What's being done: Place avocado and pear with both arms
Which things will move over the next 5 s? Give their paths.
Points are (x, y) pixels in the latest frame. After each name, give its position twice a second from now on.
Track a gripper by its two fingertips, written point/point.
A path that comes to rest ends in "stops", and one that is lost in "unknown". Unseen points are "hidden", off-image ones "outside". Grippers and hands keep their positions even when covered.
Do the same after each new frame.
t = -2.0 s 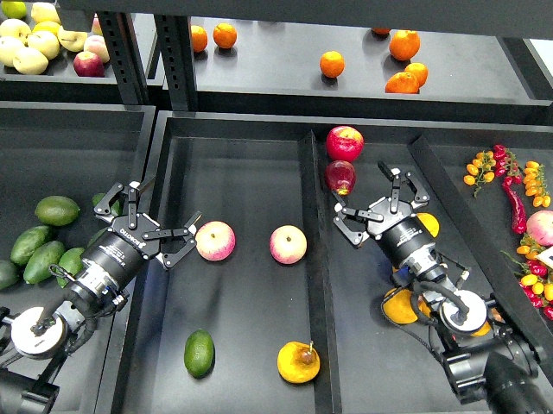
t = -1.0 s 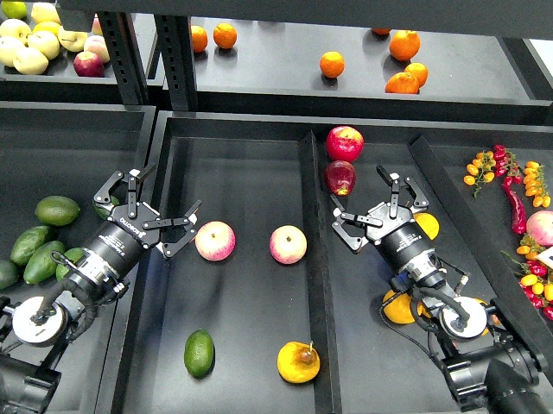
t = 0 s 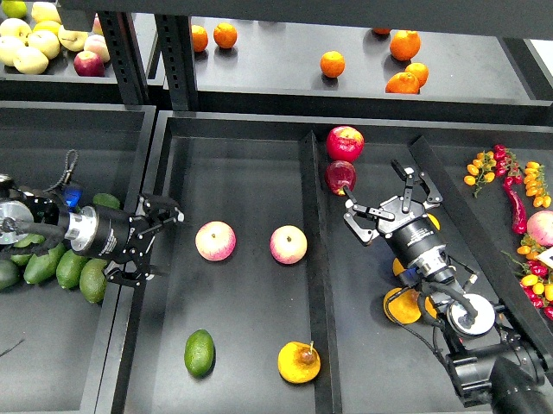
green avocado: (199, 353) (199, 353) (199, 353) (199, 353) (199, 353) (200, 353) (204, 353) (216, 339) (219, 320) (96, 269) (73, 290)
robot's left gripper: (190, 224)/(170, 269) (222, 292)/(180, 311) (227, 314)/(184, 331) (212, 333)/(169, 347) (212, 337)/(169, 351) (215, 350)/(178, 361) (212, 345)/(187, 352) (220, 340)/(196, 346) (202, 260)/(179, 267) (111, 254)/(87, 266) (82, 279)/(54, 294)
robot's right gripper: (395, 168)/(351, 190) (400, 170)/(356, 191) (400, 171)/(356, 192) (401, 175)/(356, 196) (401, 175)/(356, 196) (401, 175)/(356, 196) (405, 174)/(361, 194) stops

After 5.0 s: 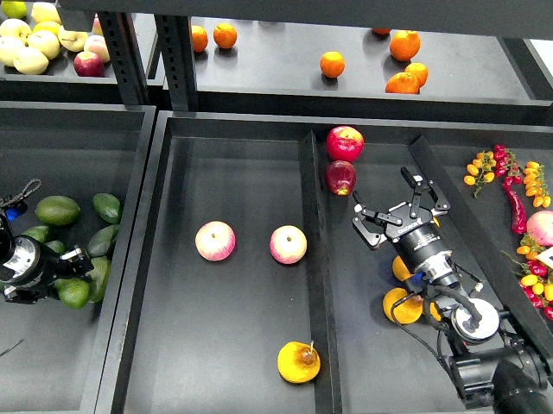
green avocado: (73, 290) (81, 313) (80, 320) stops
robot's left gripper: (82, 279)/(54, 294) (88, 275)/(48, 298) (100, 247)/(64, 279) (210, 157)/(210, 205) (177, 126)/(208, 174) (139, 120)/(181, 162) (139, 127)/(181, 168) (143, 137)/(184, 177) (149, 141)/(189, 182) (151, 145)/(190, 186) (152, 146)/(191, 187)
robot's right gripper: (405, 176)/(361, 196) (405, 176)/(361, 196) (404, 175)/(360, 195) (405, 173)/(361, 192) (404, 171)/(360, 191) (399, 157)/(354, 178) (400, 175)/(393, 222) (374, 211)/(391, 254) (317, 270)/(343, 309) (316, 303)/(341, 344) (305, 313)/(329, 356)

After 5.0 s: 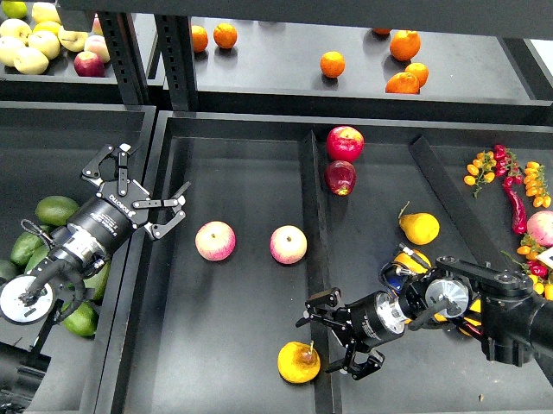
yellow pear: (298, 362) (298, 362) (298, 362) (298, 362) (298, 362) (299, 345) (304, 321) (311, 297) (339, 310) (364, 330) (380, 342)
robot's right gripper: (305, 313)/(329, 356) (309, 319)/(333, 362) (309, 320)/(331, 360) (308, 318)/(328, 354) (304, 323)/(316, 345) (304, 337)/(308, 344) (306, 337)/(306, 338) (319, 290)/(320, 291) (405, 278)/(406, 280) (400, 327)/(401, 329) (407, 308)/(418, 349)

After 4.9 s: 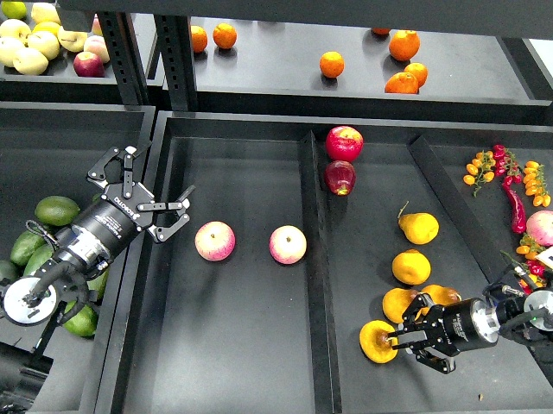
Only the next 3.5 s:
robot's left gripper: (157, 149)/(195, 190) (157, 148)/(195, 190) (156, 147)/(195, 189) (156, 146)/(195, 187) (149, 132)/(191, 173) (145, 123)/(190, 162) (138, 119)/(185, 155) (138, 118)/(186, 154)
robot's right gripper: (403, 315)/(413, 353) (422, 221)/(423, 266) (423, 151)/(401, 195) (362, 132)/(323, 156) (388, 158)/(347, 177) (400, 151)/(357, 170) (399, 146)/(355, 167) (398, 126)/(353, 148)

